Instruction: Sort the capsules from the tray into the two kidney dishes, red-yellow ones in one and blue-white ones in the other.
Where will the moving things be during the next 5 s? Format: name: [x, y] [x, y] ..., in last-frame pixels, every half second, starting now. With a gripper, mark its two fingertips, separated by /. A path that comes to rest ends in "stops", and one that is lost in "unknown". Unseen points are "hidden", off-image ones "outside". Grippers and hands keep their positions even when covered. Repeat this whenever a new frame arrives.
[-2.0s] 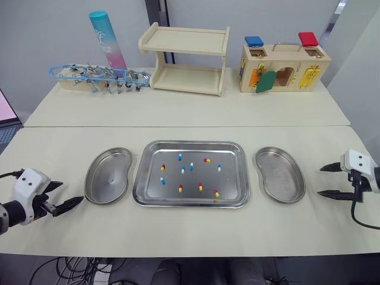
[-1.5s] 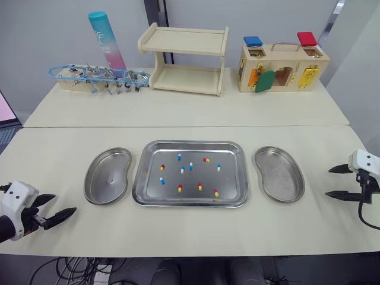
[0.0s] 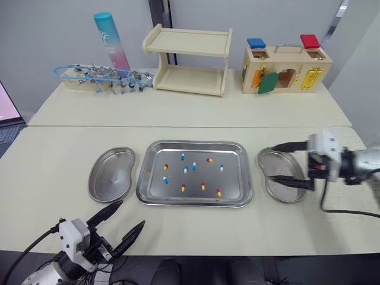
blue-white capsule: [166, 180] [167, 180] [166, 179] hidden hidden [213, 162] [230, 168] [258, 178] [287, 188] hidden hidden
left gripper: [123, 201]/[145, 220] [127, 201]/[149, 222] [129, 200]/[151, 221] [127, 203]/[149, 223] [126, 202]/[149, 222] [148, 197]/[164, 225] [157, 192]/[171, 223] [154, 187]/[168, 216] [151, 182]/[166, 210] [121, 186]/[139, 209] [85, 193]/[106, 211]
right gripper: [271, 148]/[268, 177] [202, 167]/[199, 188] [176, 174]/[170, 190] [166, 176]/[162, 186] [164, 177]/[162, 182] [198, 165]/[196, 170] [234, 161]/[232, 169] [267, 165]/[262, 177] [299, 168]/[293, 185] [290, 175]/[284, 196] [270, 182]/[265, 209]

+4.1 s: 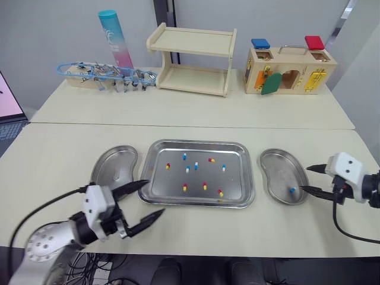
red-yellow capsule: [167, 166] [167, 166] [167, 166] [167, 166] [167, 166] [167, 166] [167, 166] hidden hidden hidden [124, 180]
left gripper: [150, 181]/[165, 208] [114, 187]/[132, 210] [78, 194]/[100, 211] [64, 191]/[87, 205] [133, 157]/[147, 176] [158, 156]/[169, 168] [167, 160]/[177, 168] [167, 164]/[171, 167] [154, 153]/[155, 156] [116, 164]/[118, 166] [98, 163]/[110, 169]
right gripper: [306, 169]/[299, 186] [286, 176]/[280, 199] [266, 183]/[261, 211] [248, 189]/[242, 220] [237, 187]/[227, 216] [233, 187]/[222, 215] [231, 188]/[219, 216] [231, 189]/[219, 216] [231, 190]/[220, 218] [221, 181]/[213, 212] [219, 179]/[213, 210]

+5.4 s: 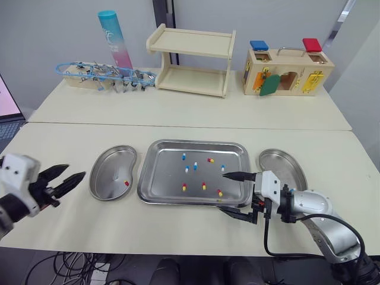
left gripper: [69, 165]/[85, 172] [32, 200]/[57, 205] [38, 209]/[66, 217] [39, 216]/[67, 223] [66, 208]/[90, 223] [123, 184]/[137, 207] [166, 172]/[171, 195] [182, 177]/[181, 192] [188, 179]/[188, 193] [191, 183]/[191, 191] [188, 178]/[186, 185]
right gripper: [222, 175]/[217, 207] [291, 182]/[283, 210] [340, 182]/[332, 207] [339, 185]/[335, 211] [295, 182]/[293, 216] [260, 191]/[254, 223] [237, 196]/[228, 228] [234, 197]/[224, 228] [234, 199]/[223, 230] [234, 199]/[223, 229] [232, 195]/[221, 226]

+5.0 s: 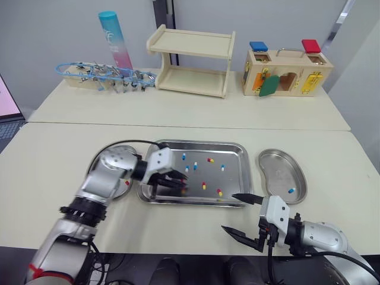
red-yellow capsule: [183, 181] hidden [94, 173] [106, 170] [114, 168] [113, 169] [112, 170] [111, 170] [113, 168] [112, 169] [110, 170]
left gripper: [188, 178]/[186, 185] [125, 163]/[129, 169] [102, 162]/[117, 169] [58, 176]/[84, 183] [43, 190]/[73, 199] [78, 198]/[103, 214] [113, 207]/[132, 229] [129, 197]/[149, 220] [138, 194]/[157, 217] [141, 193]/[159, 217] [142, 194]/[160, 219]
right gripper: [232, 195]/[221, 226] [215, 185]/[208, 218] [212, 184]/[206, 216] [241, 175]/[235, 204] [277, 171]/[269, 198] [309, 178]/[302, 204] [342, 186]/[334, 210] [277, 159]/[270, 186] [211, 157]/[206, 177] [186, 159]/[183, 170] [185, 163]/[182, 172]

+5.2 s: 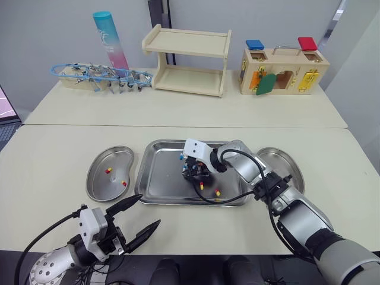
blue-white capsule: [185, 169] [185, 169] [205, 170] [271, 175] [287, 177] [292, 175] stops
left gripper: [142, 195]/[161, 220] [144, 195]/[161, 220] [153, 194]/[168, 223] [183, 187]/[192, 223] [185, 183]/[195, 219] [146, 185]/[162, 212] [60, 203]/[86, 215] [60, 209]/[86, 221] [109, 199]/[132, 215] [130, 191]/[152, 208] [134, 187]/[156, 205]
right gripper: [185, 164]/[182, 173] [184, 166]/[182, 172] [204, 166]/[202, 173] [272, 168]/[269, 177] [290, 164]/[283, 180] [302, 163]/[293, 186] [326, 185]/[315, 207] [337, 194]/[325, 215] [336, 185]/[323, 206] [297, 171]/[286, 189] [232, 159]/[225, 172]

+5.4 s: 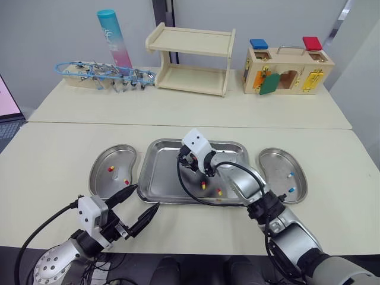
left gripper: [138, 184]/[160, 203] [140, 185]/[161, 204] [142, 187]/[162, 205] [141, 187]/[163, 205] [142, 188]/[163, 206] [144, 192]/[163, 213] [149, 195]/[166, 220] [165, 188]/[179, 218] [180, 182]/[191, 216] [88, 197]/[110, 215] [33, 207]/[61, 214]
right gripper: [180, 150]/[177, 158] [180, 152]/[176, 159] [179, 153]/[176, 160] [174, 149]/[171, 155] [179, 154]/[176, 160] [183, 155]/[180, 160] [196, 157]/[192, 161] [245, 165]/[239, 173] [295, 173]/[286, 185] [317, 182]/[311, 197] [330, 187]/[327, 204]

